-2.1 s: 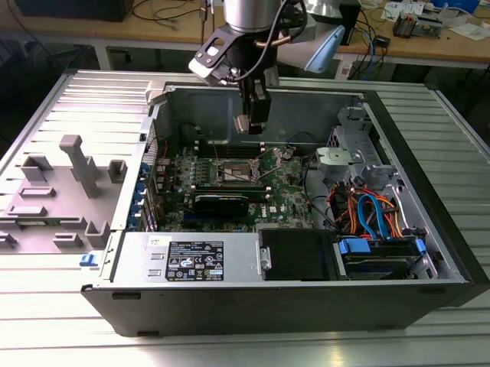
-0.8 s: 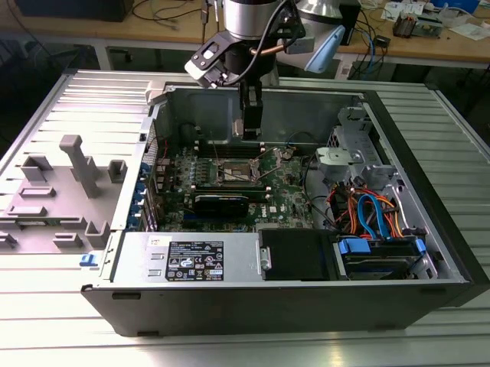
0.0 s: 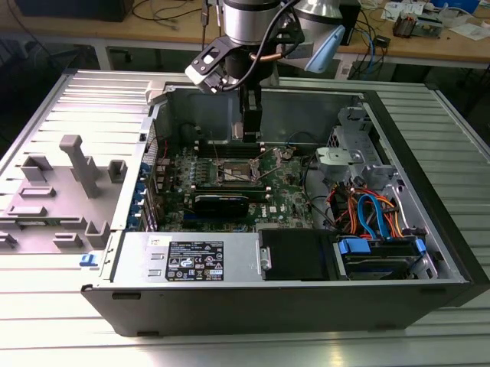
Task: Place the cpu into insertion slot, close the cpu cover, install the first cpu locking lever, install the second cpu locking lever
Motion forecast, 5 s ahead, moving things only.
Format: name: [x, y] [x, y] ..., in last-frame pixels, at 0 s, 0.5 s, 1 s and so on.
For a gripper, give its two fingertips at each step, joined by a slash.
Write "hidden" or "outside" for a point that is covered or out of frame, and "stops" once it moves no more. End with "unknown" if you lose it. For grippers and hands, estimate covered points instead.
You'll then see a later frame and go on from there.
CPU chip: [249, 139] [249, 139] [249, 140] [249, 141] [248, 144] [247, 146] stops
gripper: [249, 140]/[247, 124] [249, 140]/[247, 124] [249, 140]/[247, 124] [248, 142]/[247, 126] [248, 145]/[246, 130] [248, 149]/[246, 133] stops

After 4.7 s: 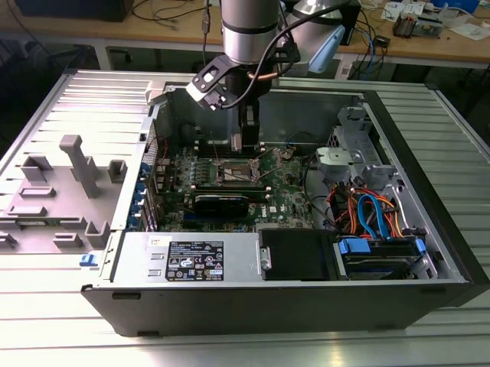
CPU chip: [247, 149] [247, 149] [247, 150] [245, 153] [244, 156] [242, 159] stops
gripper: [247, 151]/[246, 135] [247, 151]/[246, 135] [247, 151]/[246, 135] [247, 153]/[246, 137] [243, 156]/[242, 140] [242, 160]/[241, 144] stops

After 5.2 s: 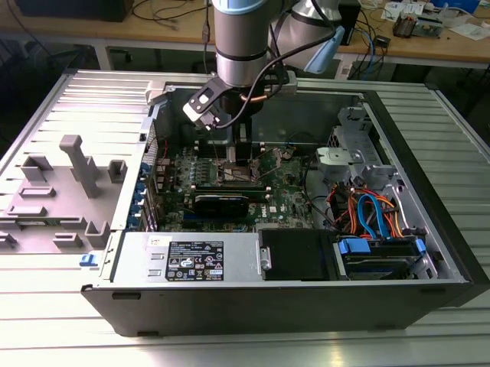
gripper: [242, 163]/[240, 148] [241, 165]/[240, 150] [241, 166]/[240, 151] [241, 166]/[240, 151] [241, 167]/[240, 151] [241, 169]/[240, 153] [239, 171]/[238, 155] stops

